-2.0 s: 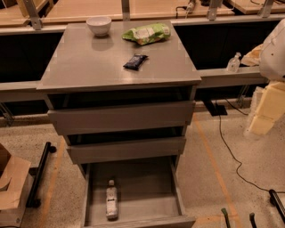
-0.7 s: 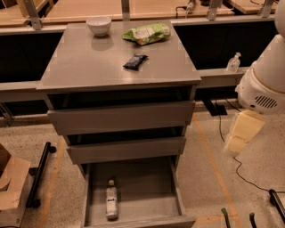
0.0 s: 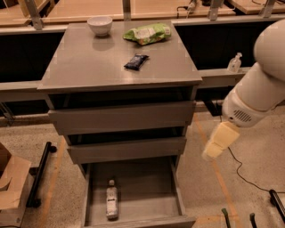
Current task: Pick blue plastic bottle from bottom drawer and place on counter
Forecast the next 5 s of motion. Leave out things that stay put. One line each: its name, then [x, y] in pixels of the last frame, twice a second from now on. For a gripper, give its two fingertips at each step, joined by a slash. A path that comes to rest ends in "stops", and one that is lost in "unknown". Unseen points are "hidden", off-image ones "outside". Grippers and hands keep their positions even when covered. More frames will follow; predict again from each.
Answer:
robot gripper: [206, 159]/[218, 145] [185, 164]/[204, 149] [179, 166]/[199, 151] [174, 168]/[197, 153] [161, 176]/[185, 160] [152, 177]/[178, 163] [143, 179]/[170, 166] [136, 176]/[164, 165] [123, 169]/[151, 161] [112, 172]/[142, 164] [108, 176]/[139, 167]

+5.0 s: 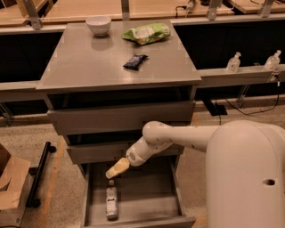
robot gripper: [108, 176]/[139, 167] [108, 180]/[139, 171] [108, 185]/[138, 179] [107, 189]/[137, 185] [104, 189]/[134, 186] [100, 190]/[131, 187] [97, 191]/[128, 190] [96, 192]/[127, 191] [93, 194]/[125, 193] [91, 196]/[121, 197] [95, 198]/[116, 199]

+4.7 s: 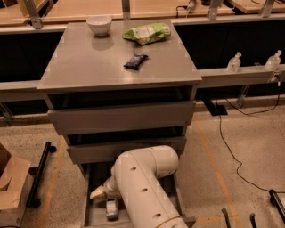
clear plastic bottle with white cap: [112, 200] [107, 201] [103, 203] [104, 204] [110, 205] [118, 206] [126, 203] [133, 199] [137, 195] [135, 195] [133, 190]
robot gripper: [91, 197]/[120, 199] [96, 198]/[114, 200] [96, 199]/[110, 202] [98, 201]/[112, 204] [104, 202]/[117, 205] [112, 205]/[124, 207] [121, 202]/[132, 205] [128, 198]/[140, 201] [133, 195]/[144, 198] [130, 195]/[142, 197] [127, 191]/[140, 192]

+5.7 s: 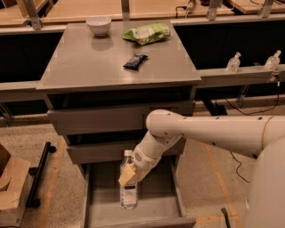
clear plastic bottle with white cap: [129, 181] [130, 177] [131, 174] [135, 159] [137, 147] [137, 138] [133, 123] [121, 93] [116, 79] [115, 75] [114, 69]
robot gripper: [121, 184]/[137, 181] [123, 181]/[138, 178] [125, 177]/[138, 175] [129, 164]/[141, 161] [131, 154]/[143, 150] [130, 146]/[143, 142] [126, 133]/[138, 129] [115, 104]/[127, 100] [110, 90]/[123, 86] [110, 88]/[122, 84] [109, 81]/[121, 77]

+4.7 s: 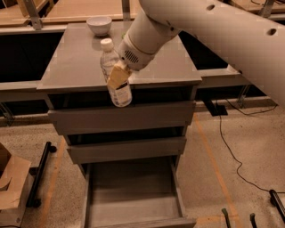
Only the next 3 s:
clear plastic bottle with white cap: [115, 74] [113, 66] [111, 58] [110, 54] [109, 49] [108, 46] [106, 47]
robot gripper: [110, 87]/[122, 83] [109, 78]/[120, 74] [107, 69]/[118, 65] [106, 64]/[118, 61] [106, 59]/[117, 56] [105, 55]/[116, 53] [103, 56]/[114, 53]

